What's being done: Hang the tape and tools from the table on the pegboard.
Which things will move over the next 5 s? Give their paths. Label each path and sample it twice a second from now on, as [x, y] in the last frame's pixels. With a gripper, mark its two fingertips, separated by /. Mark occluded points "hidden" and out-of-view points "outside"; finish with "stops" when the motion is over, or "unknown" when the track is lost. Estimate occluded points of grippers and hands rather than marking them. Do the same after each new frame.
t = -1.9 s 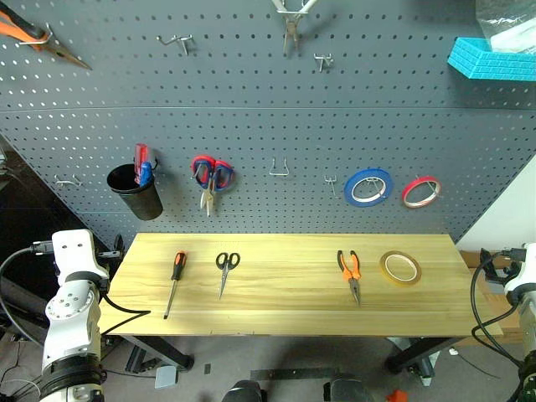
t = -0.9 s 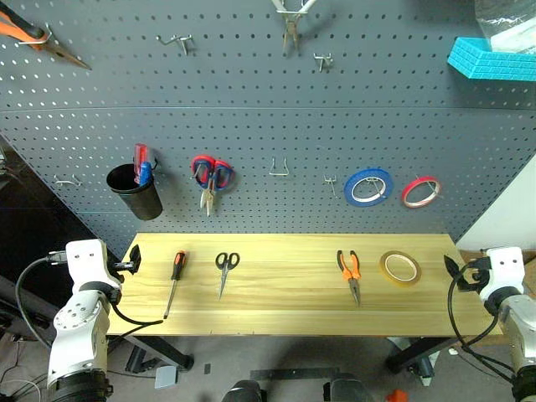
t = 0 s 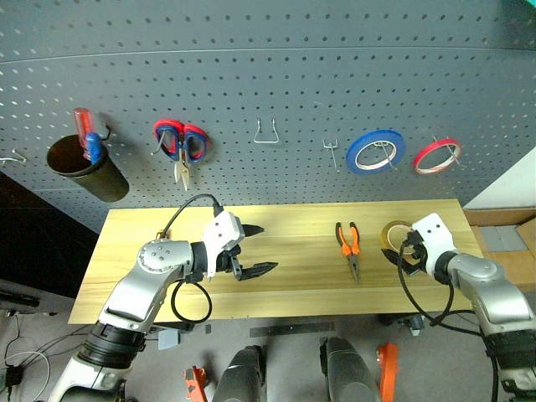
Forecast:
yellow tape roll: [400, 238] [398, 233] [396, 227] [408, 223] [362, 175] [335, 164] [332, 153] [326, 152] [322, 150] [314, 151] [313, 150]
orange and black pliers: [349, 249] [347, 245] [345, 241] [347, 240] [348, 240] [348, 240] [348, 240] [346, 239] [343, 236] [340, 234] [314, 227]
small black scissors: [214, 250] [209, 247] [205, 245] [208, 244] [209, 244] [208, 244] [208, 244] [207, 244] [204, 245] stops
orange and black screwdriver: [156, 262] [152, 260] [147, 258] [151, 257] [152, 256] [152, 256] [152, 256] [150, 257] [147, 259] stops
left gripper: [265, 229]/[279, 264] [266, 225]/[279, 261] [268, 221]/[280, 258] [252, 209]/[268, 246] [245, 198]/[265, 233] [243, 193]/[264, 226] [227, 207]/[245, 240] [229, 212]/[245, 246] [231, 212]/[247, 245] [232, 212]/[248, 245] [209, 210]/[234, 237]
right gripper: [381, 249]/[410, 234] [383, 244]/[403, 234] [385, 239]/[395, 234] [397, 245]/[406, 239] [344, 204]/[351, 194] [318, 193]/[326, 179] [314, 229]/[336, 210] [321, 235]/[348, 222] [327, 237]/[348, 229] [333, 238]/[346, 235] [308, 235]/[320, 231]

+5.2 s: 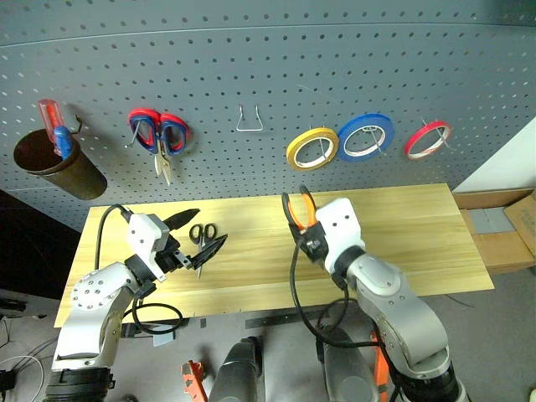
orange and black pliers: [304, 224] [246, 131] [213, 80] [225, 89] [236, 98] [256, 105] [264, 111] stops
left gripper: [200, 209]/[228, 234] [189, 197]/[221, 219] [184, 187]/[219, 207] [188, 180]/[224, 201] [193, 173]/[228, 195] [196, 179]/[229, 199] [199, 202]/[231, 219] [188, 234]/[221, 244] [178, 246]/[208, 249] [192, 245]/[203, 244] [190, 249]/[198, 249]
right gripper: [298, 234]/[309, 229] [238, 146]/[253, 138] [201, 95]/[222, 82] [210, 98]/[237, 79] [219, 102]/[252, 76] [231, 104]/[274, 71] [273, 115]/[318, 78] [272, 211]/[302, 180] [267, 237]/[292, 208] [267, 240]/[292, 209] [271, 229]/[295, 193]

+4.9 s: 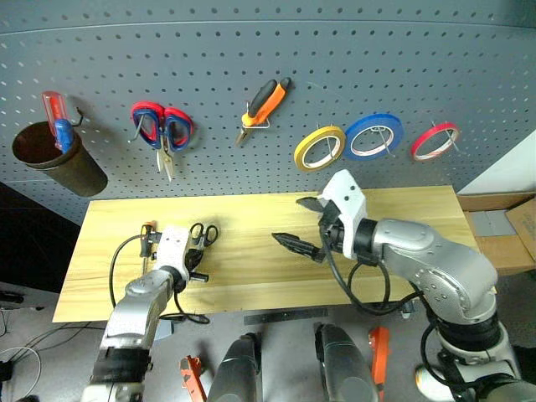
yellow tape roll: [319, 149] [325, 150] [331, 151] [333, 151] [333, 151] [330, 150] [329, 150] [327, 150] [327, 150] [325, 150] [320, 149]
orange and black pliers: [264, 110] [270, 110] [276, 110] [280, 110] [279, 110] [276, 110] [275, 110] [273, 110] [273, 110] [271, 110] [266, 110]
small black scissors: [199, 245] [179, 215] [158, 180] [138, 157] [163, 157] [176, 166] [178, 171] [155, 154] [163, 154] [161, 153] [156, 148]
left gripper: [195, 250]/[202, 250] [172, 222]/[182, 223] [150, 188]/[161, 191] [134, 165]/[146, 168] [158, 164]/[168, 167] [169, 172]/[180, 175] [171, 177]/[182, 180] [149, 162]/[160, 164] [155, 161]/[169, 166] [145, 179]/[167, 185] [125, 225]/[156, 227]
right gripper: [271, 234]/[296, 201] [274, 229]/[294, 188] [278, 229]/[293, 181] [278, 223]/[292, 175] [274, 220]/[290, 171] [273, 220]/[289, 171] [273, 222]/[289, 173] [273, 223]/[288, 173] [270, 216]/[286, 165] [260, 212]/[278, 164] [247, 226]/[266, 195]

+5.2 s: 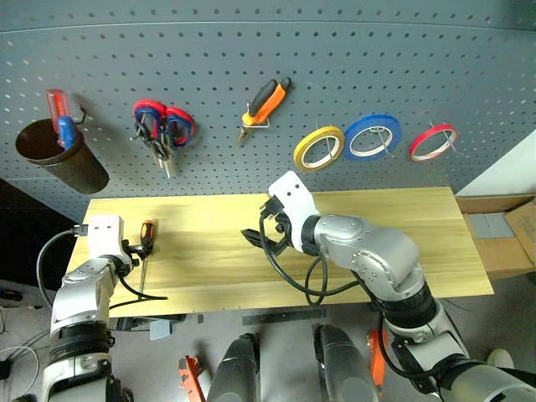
yellow tape roll: [318, 148] [315, 144] [313, 144] [318, 145] [324, 149] [325, 152] [324, 153] [317, 154] [310, 155] [310, 160] [313, 168]
orange and black pliers: [264, 110] [257, 105] [254, 104] [261, 105] [269, 109] [271, 112] [269, 114] [263, 116] [253, 117] [256, 124] [263, 134]
small black scissors: [154, 147] [144, 144] [140, 144] [148, 145] [157, 145] [160, 146] [161, 147] [155, 149] [146, 152] [153, 157] [167, 163]
orange and black screwdriver: [145, 255] [140, 255] [136, 262] [123, 237] [107, 190] [68, 147] [15, 105] [13, 82] [21, 116] [42, 143] [74, 154]
left gripper: [117, 243]/[152, 244] [134, 243]/[150, 242] [131, 249]/[142, 247] [116, 226]/[129, 224] [97, 183]/[114, 180] [60, 131]/[73, 127] [10, 72]/[14, 67] [1, 52]/[13, 48] [1, 85]/[17, 79] [37, 131]/[60, 123] [100, 175]/[130, 170]
right gripper: [241, 231]/[261, 207] [230, 240]/[251, 210] [210, 248]/[228, 200] [218, 240]/[230, 186] [242, 206]/[260, 159] [245, 174]/[269, 130] [234, 150]/[262, 105] [229, 146]/[256, 100] [221, 147]/[248, 99] [233, 166]/[260, 119] [261, 196]/[288, 155]

